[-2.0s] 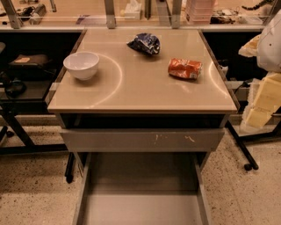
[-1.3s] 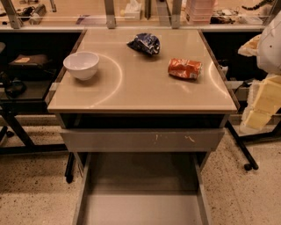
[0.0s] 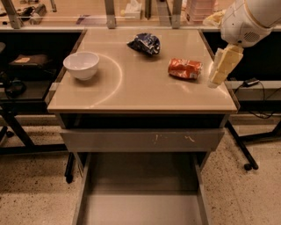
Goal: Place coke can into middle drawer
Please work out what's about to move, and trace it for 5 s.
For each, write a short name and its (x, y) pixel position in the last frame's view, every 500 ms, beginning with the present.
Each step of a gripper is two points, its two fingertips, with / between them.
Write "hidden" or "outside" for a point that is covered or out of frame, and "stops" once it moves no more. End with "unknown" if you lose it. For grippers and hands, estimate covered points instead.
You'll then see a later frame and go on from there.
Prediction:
robot gripper: (212, 86)/(204, 22) (209, 91)/(204, 31) (204, 97)/(206, 42) (197, 94)/(206, 46) (193, 86)/(205, 44) (189, 82)/(205, 44) (186, 83)/(203, 46) (185, 85)/(200, 50) (184, 84)/(197, 54) (183, 81)/(193, 57) (182, 78)/(190, 61)

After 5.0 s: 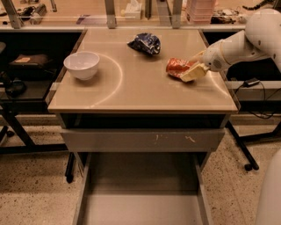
red coke can: (183, 69) (184, 73) (194, 77) (205, 96) (213, 127) (206, 152) (205, 158) (192, 175) (182, 185) (174, 192) (171, 192)
robot gripper: (182, 78)/(190, 61) (184, 83)/(191, 64) (193, 89)/(202, 67) (202, 110)/(212, 84) (210, 143)/(219, 114) (204, 168)/(211, 140) (203, 174)/(210, 146) (190, 188)/(197, 163) (180, 198)/(187, 176) (172, 204)/(180, 184) (169, 203)/(177, 184)

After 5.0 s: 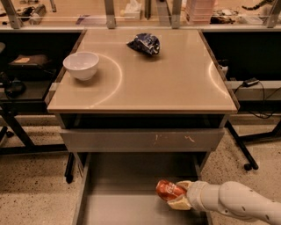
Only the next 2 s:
red coke can: (171, 192) (167, 193) (163, 195) stops
robot gripper: (169, 203)/(177, 184) (163, 203)/(172, 186) stops

